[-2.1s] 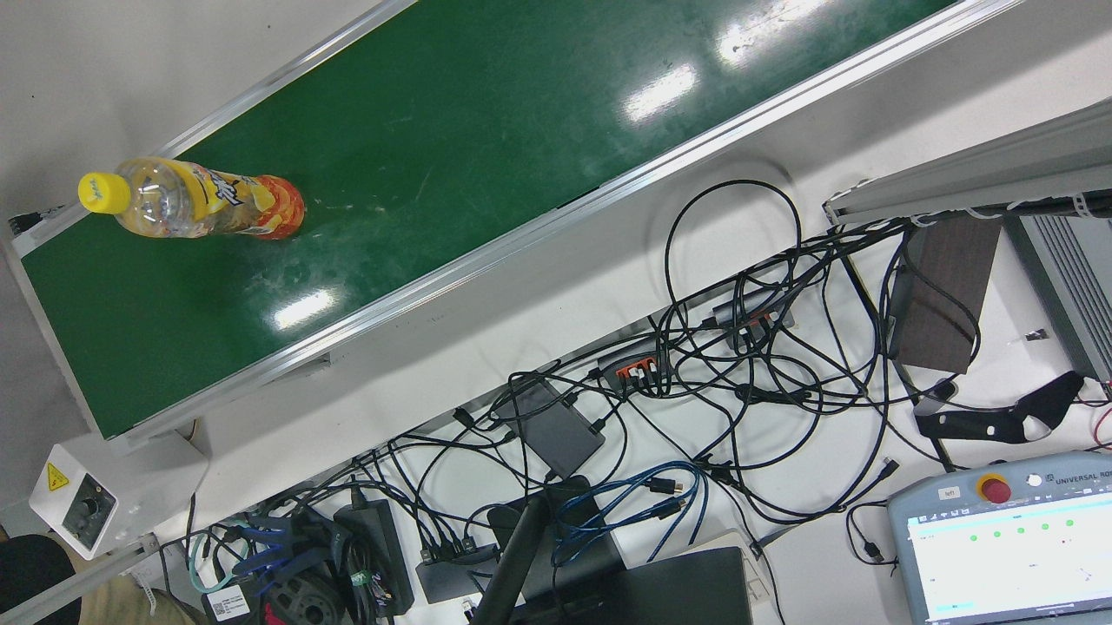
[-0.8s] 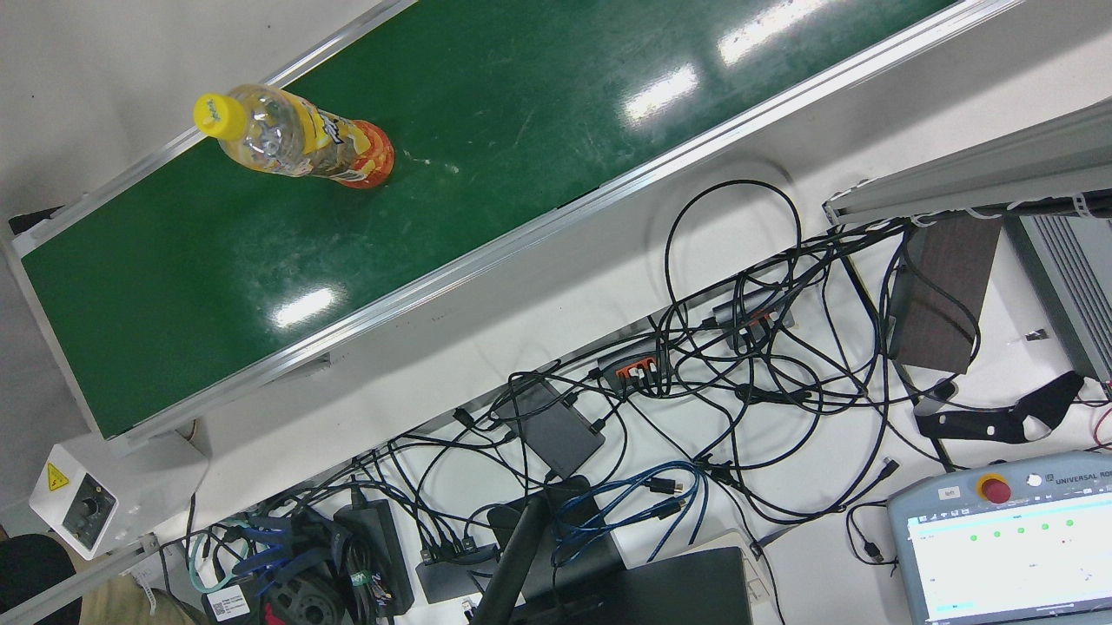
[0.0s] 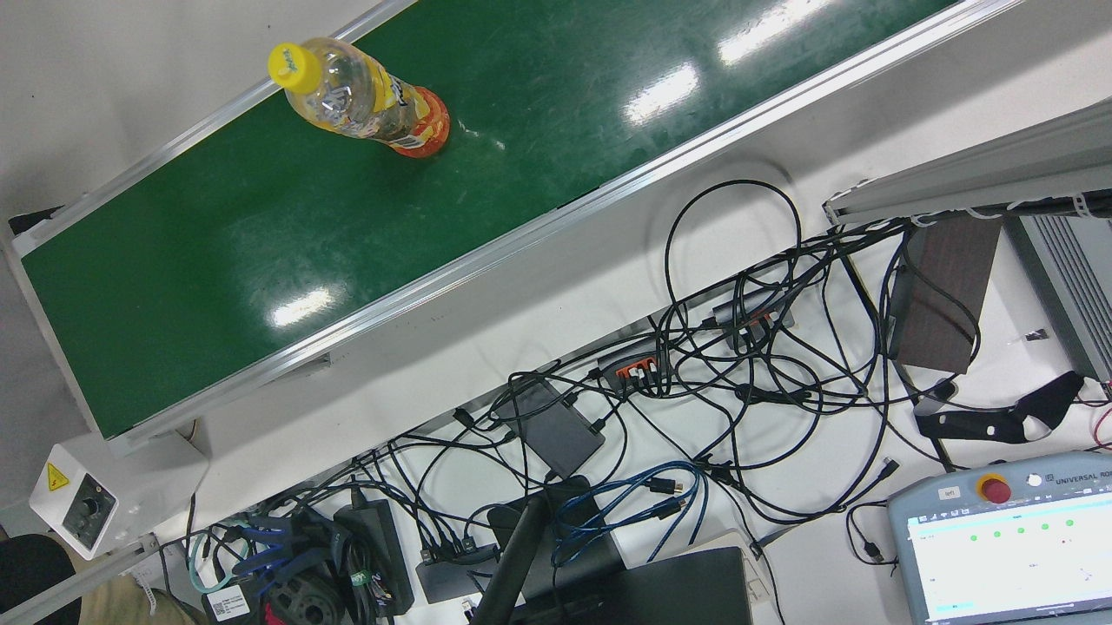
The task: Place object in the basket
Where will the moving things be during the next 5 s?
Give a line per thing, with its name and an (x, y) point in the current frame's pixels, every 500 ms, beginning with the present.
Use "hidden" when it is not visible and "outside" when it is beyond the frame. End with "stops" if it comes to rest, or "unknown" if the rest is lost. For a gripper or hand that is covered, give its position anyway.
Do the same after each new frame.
iced tea bottle with yellow cap: (365, 101) (409, 75) (453, 49) (497, 23) (555, 10) (587, 3) hidden hidden hidden hidden hidden

